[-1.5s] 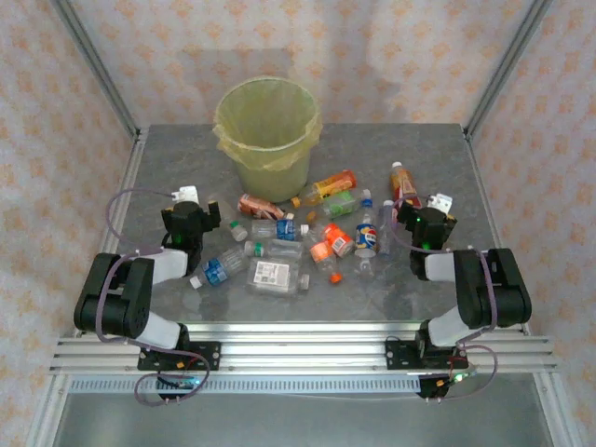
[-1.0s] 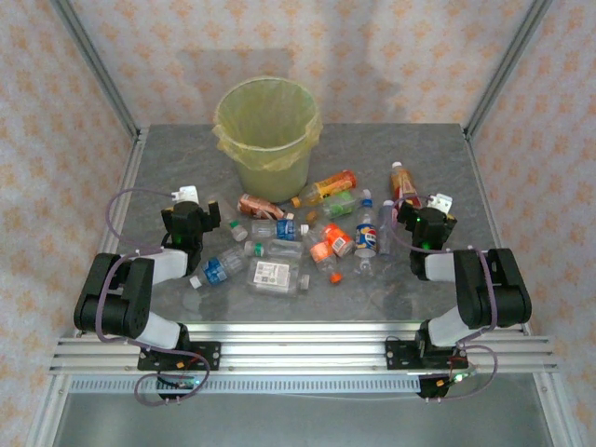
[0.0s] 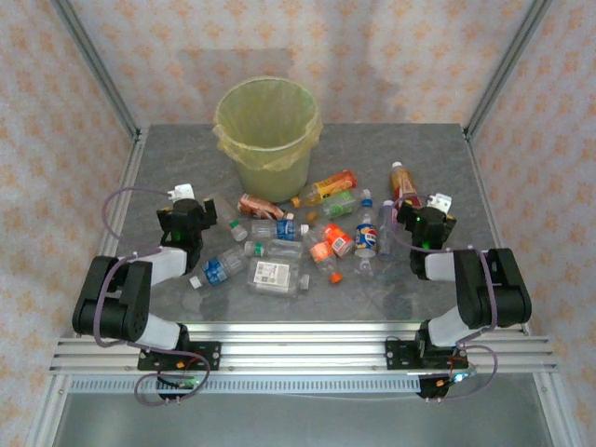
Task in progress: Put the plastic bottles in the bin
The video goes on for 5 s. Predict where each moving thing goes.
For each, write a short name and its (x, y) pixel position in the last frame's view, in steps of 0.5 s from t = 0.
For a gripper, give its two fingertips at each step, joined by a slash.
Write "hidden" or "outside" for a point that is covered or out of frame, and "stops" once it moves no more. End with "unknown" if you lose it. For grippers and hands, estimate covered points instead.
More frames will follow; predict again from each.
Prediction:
clear bottle with green neck band: (226, 215) (226, 215) (226, 215) (226, 215) (226, 215) (226, 215) (222, 211) (200, 189) (201, 153) (237, 97) (264, 88)
left gripper: (163, 210)/(208, 200) (177, 200)/(208, 204) (191, 190)/(209, 209) (207, 190)/(223, 207) (218, 196)/(235, 205) (213, 217)/(237, 204) (212, 214)/(227, 202) (190, 187)/(205, 178) (196, 144)/(209, 143) (245, 75)/(249, 92) (277, 69)/(276, 86)
right gripper: (406, 204)/(453, 218) (416, 202)/(464, 221) (426, 200)/(475, 224) (424, 204)/(475, 228) (422, 208)/(476, 231) (422, 207)/(476, 231) (421, 206)/(476, 230) (423, 202)/(479, 228) (424, 199)/(480, 225) (424, 197)/(479, 223) (420, 199)/(468, 222)

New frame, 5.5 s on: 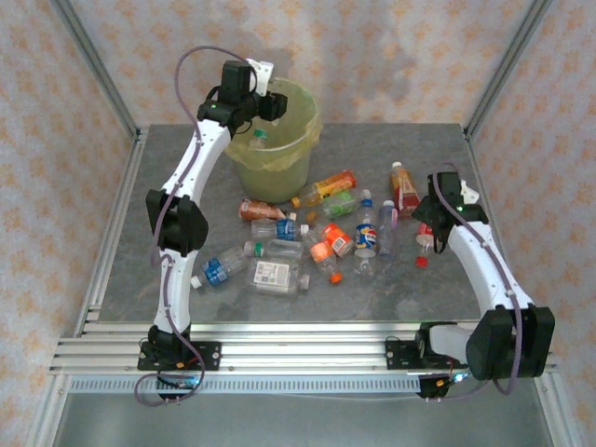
clear bottle with red label and cap: (428, 225) (428, 225) (428, 225) (428, 225) (430, 226) (431, 224) (438, 216) (440, 194) (414, 172) (377, 163) (354, 162)
left gripper: (281, 100)/(277, 115) (287, 115)/(280, 128) (292, 111)/(285, 128) (284, 93)/(278, 113) (267, 96)/(265, 118) (254, 98)/(256, 121) (249, 95)/(253, 120) (251, 93)/(255, 118) (297, 100)/(299, 124) (353, 116)/(350, 139) (369, 124)/(363, 145)
right gripper: (416, 208)/(458, 226) (415, 213)/(454, 230) (416, 212)/(454, 232) (411, 218)/(451, 239) (408, 222)/(449, 243) (411, 225)/(442, 241) (419, 221)/(443, 234) (419, 201)/(441, 214) (393, 182)/(413, 195) (359, 175)/(377, 189) (339, 175)/(355, 188)

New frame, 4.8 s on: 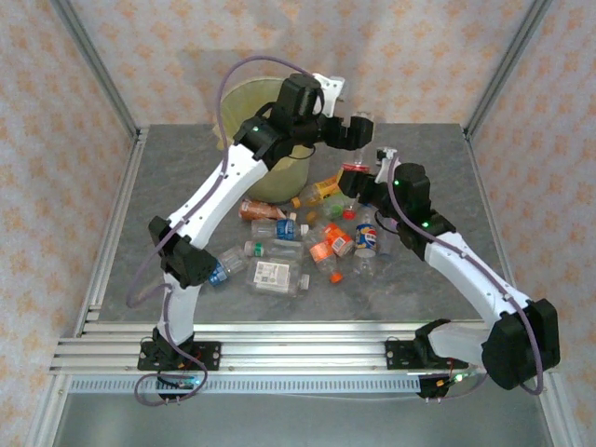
clear bottle with red label and cap: (357, 162) (351, 161) (342, 155) (329, 142) (293, 97) (261, 63) (265, 104) (270, 128) (273, 143) stops
left gripper: (370, 122)/(364, 144) (367, 126)/(361, 146) (359, 123)/(353, 141) (342, 109)/(337, 127) (303, 66)/(302, 85) (270, 37)/(271, 57) (285, 85)/(276, 105) (297, 114)/(283, 129) (304, 128)/(289, 142) (291, 104)/(279, 123) (270, 81)/(263, 105)
right gripper: (341, 175)/(358, 188) (335, 176)/(351, 188) (335, 177)/(349, 191) (343, 179)/(351, 198) (357, 183)/(363, 203) (371, 186)/(376, 207) (377, 184)/(383, 207) (378, 184)/(384, 207) (380, 186)/(388, 210) (382, 192)/(396, 214) (382, 197)/(402, 216)

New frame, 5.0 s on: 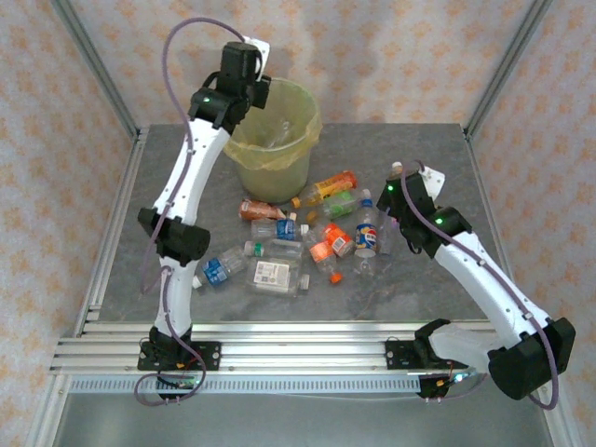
gold and red tea bottle: (404, 190) (404, 190) (404, 190) (404, 190) (407, 188) (411, 186) (421, 175) (403, 145) (369, 130) (346, 133) (340, 133)
left gripper: (270, 81)/(263, 105) (287, 117)/(279, 136) (296, 130)/(282, 144) (295, 113)/(283, 131) (285, 96)/(278, 120) (280, 93)/(273, 118) (278, 93)/(272, 119) (292, 94)/(290, 117) (338, 100)/(335, 125) (351, 94)/(347, 120) (346, 96)/(341, 115)
right gripper: (382, 197)/(402, 216) (383, 195)/(405, 214) (385, 194)/(417, 209) (389, 190)/(426, 199) (391, 188)/(429, 196) (395, 191)/(428, 198) (405, 183)/(432, 191) (385, 163)/(405, 175) (350, 155)/(367, 168) (329, 159)/(345, 172) (324, 159)/(338, 173)

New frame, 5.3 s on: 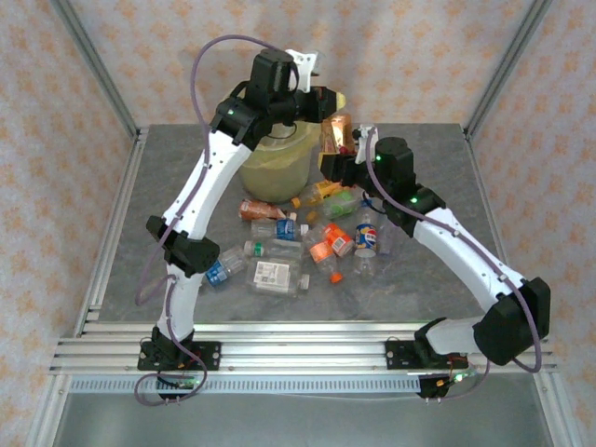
gold and red tea bottle: (336, 133) (327, 126) (262, 67) (262, 98) (258, 134) (255, 144) stops
slim clear bottle with white cap: (387, 230) (387, 230) (387, 230) (387, 230) (387, 230) (387, 230) (387, 230) (387, 230) (386, 226) (387, 194) (371, 170)
left gripper: (344, 98)/(337, 112) (332, 88)/(327, 102) (251, 25)/(254, 49) (266, 62)/(264, 83) (278, 79)/(273, 103) (266, 86)/(263, 111) (239, 93)/(241, 122) (237, 99)/(240, 128) (241, 100)/(244, 128) (275, 99)/(275, 126) (317, 105)/(315, 130)
right gripper: (320, 159)/(334, 173) (320, 153)/(326, 173) (355, 156)/(358, 179) (373, 179)/(390, 195) (380, 200)/(407, 212) (377, 216)/(409, 229) (374, 230)/(408, 244) (377, 228)/(408, 242) (374, 231)/(400, 242) (366, 210)/(388, 223) (349, 195)/(367, 209)

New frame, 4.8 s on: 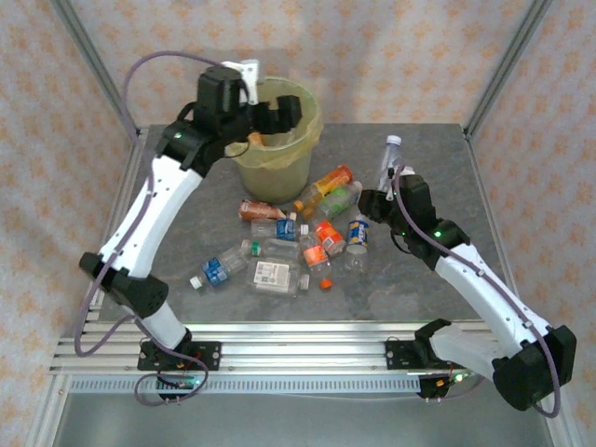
slim clear bottle with white cap: (387, 175) (346, 163) (332, 156) (326, 152) (311, 139) (294, 123) (277, 108) (268, 133) (273, 142) stops
left gripper: (295, 99)/(294, 125) (349, 114)/(346, 139) (350, 120)/(346, 143) (343, 122)/(339, 140) (327, 112)/(323, 130) (308, 98)/(305, 117) (289, 85)/(286, 104) (284, 102)/(282, 124) (255, 91)/(256, 116) (227, 149)/(234, 170) (199, 207)/(211, 224)
right gripper: (361, 197)/(380, 211) (332, 192)/(347, 206) (317, 183)/(331, 197) (307, 181)/(319, 198) (323, 184)/(334, 203) (346, 189)/(356, 208) (368, 194)/(377, 213) (370, 197)/(386, 217) (355, 215)/(384, 229) (352, 224)/(381, 236) (350, 232)/(379, 243)

